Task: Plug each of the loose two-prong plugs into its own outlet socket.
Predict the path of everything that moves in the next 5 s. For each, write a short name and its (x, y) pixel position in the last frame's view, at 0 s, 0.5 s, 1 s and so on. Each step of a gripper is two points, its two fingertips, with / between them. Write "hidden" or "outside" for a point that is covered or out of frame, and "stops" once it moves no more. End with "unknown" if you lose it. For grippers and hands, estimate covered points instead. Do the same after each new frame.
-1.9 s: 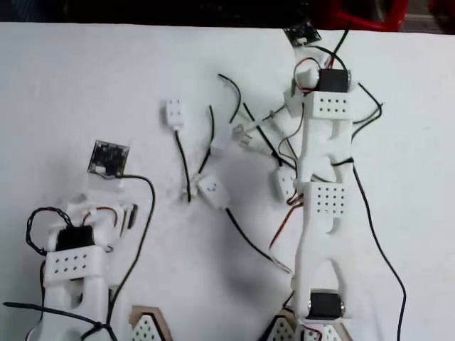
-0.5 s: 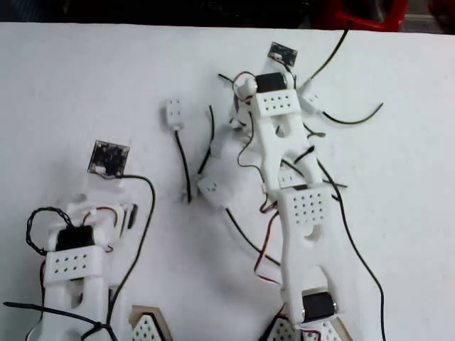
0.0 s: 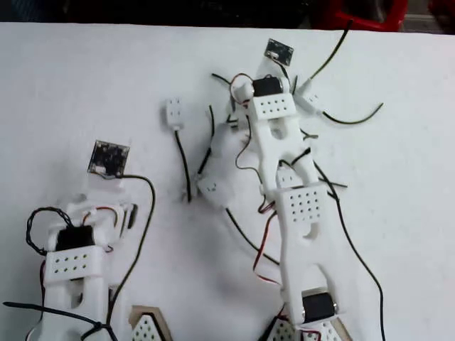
white two-prong plug with black cord: (253, 120) (254, 121) (254, 121) (253, 118) (251, 116) (250, 113) (250, 107) (255, 128) (256, 154) (251, 157) (250, 156)
right gripper: (242, 119)/(250, 129) (243, 120)/(250, 128) (243, 120)/(250, 128) (242, 119)/(249, 126) (242, 118)/(249, 124) (241, 117)/(249, 122) (244, 110)/(253, 112) (250, 133)/(260, 132) (255, 166)/(264, 162) (255, 172)/(265, 168) (256, 172)/(265, 167)

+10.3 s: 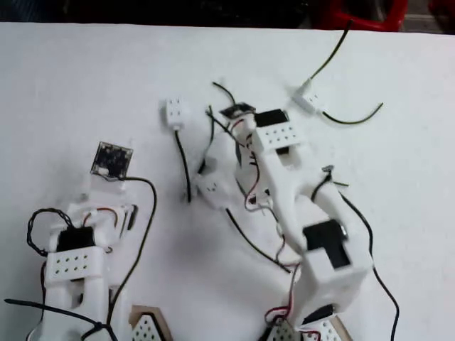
white two-prong plug with black cord: (249, 152) (242, 154) (236, 156) (236, 155) (240, 151) (244, 148) (242, 149) hidden hidden hidden hidden
right gripper: (255, 168)/(264, 163) (246, 171)/(255, 166) (236, 173)/(245, 169) (236, 173)/(245, 168) (241, 170)/(250, 166) (246, 167)/(256, 163) (246, 169)/(255, 165) (229, 178)/(238, 173) (245, 179)/(255, 175) stops

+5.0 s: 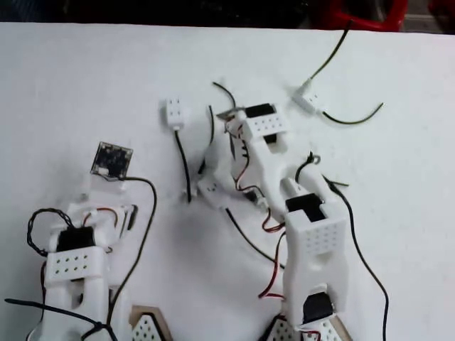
white two-prong plug with black cord: hidden hidden (242, 148) (212, 152) (202, 166) (204, 177) (213, 185) (272, 166) (277, 167) stops
left gripper: (135, 207)/(129, 207) (135, 207)/(129, 207) (135, 207)/(129, 207) (131, 183)/(124, 183) (167, 166)/(159, 166) (194, 173)/(183, 167) (214, 195)/(199, 181) (185, 156)/(165, 153) (189, 127)/(165, 122) (186, 118)/(167, 115) (180, 112)/(164, 108)
right gripper: (247, 178)/(257, 173) (250, 177)/(259, 173) (246, 169)/(255, 165) (209, 169)/(218, 164) (200, 189)/(213, 182) (197, 193)/(210, 186) (198, 188)/(207, 181) (241, 165)/(255, 161) (249, 164)/(262, 161) stops

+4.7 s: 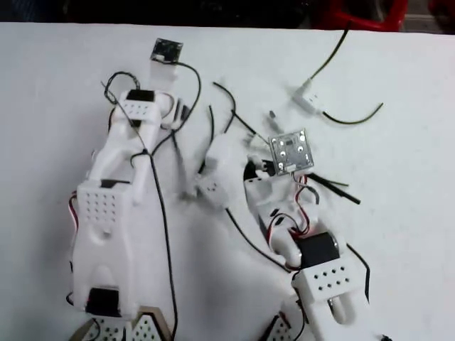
white two-prong plug with black cord: (277, 167) (277, 168) (274, 168) (273, 167) (273, 166) (272, 165) (272, 165) (244, 158) (188, 157) (161, 151) (159, 143)
white outlet socket with black cord: (172, 128) hidden hidden hidden hidden hidden (139, 198) stops
left gripper: (185, 114)/(167, 112) (177, 112)/(162, 106) (174, 99)/(160, 92) (172, 130)/(157, 121) (169, 161)/(154, 151) (166, 191)/(151, 180) (142, 160)/(128, 154) (95, 184)/(85, 184) (89, 189)/(80, 190) (85, 192)/(77, 193) (84, 192)/(76, 193)
right gripper: (249, 164)/(262, 161) (248, 165)/(262, 161) (247, 165)/(260, 161) (246, 166)/(259, 163) (246, 168)/(258, 164) (245, 169)/(257, 166) (245, 169)/(257, 166) (217, 169)/(227, 162) (168, 181)/(176, 174) (147, 174)/(156, 171) (146, 166)/(156, 166)

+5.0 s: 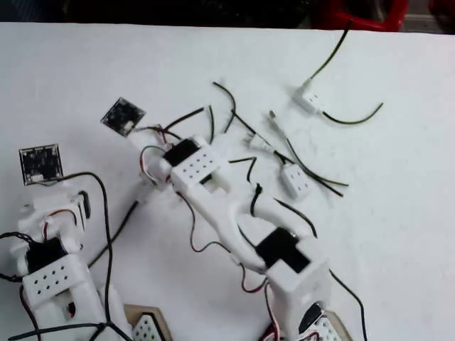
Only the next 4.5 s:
white two-prong plug with black cord: (159, 143) (156, 142) (155, 144) (154, 144) (154, 144) (155, 145) (156, 146) (195, 123) (233, 101) (272, 78)
white outlet socket with black cord: (139, 198) (139, 198) (139, 198) (139, 198) (139, 199) (139, 199) (139, 200) (168, 171) (196, 143) (224, 114)
right gripper: (146, 166)/(156, 166) (146, 165)/(155, 165) (145, 166)/(154, 166) (144, 166)/(154, 166) (145, 167)/(154, 167) (145, 167)/(154, 167) (145, 168)/(154, 168) (181, 142)/(190, 144) (217, 117)/(226, 120) (253, 91)/(262, 97)

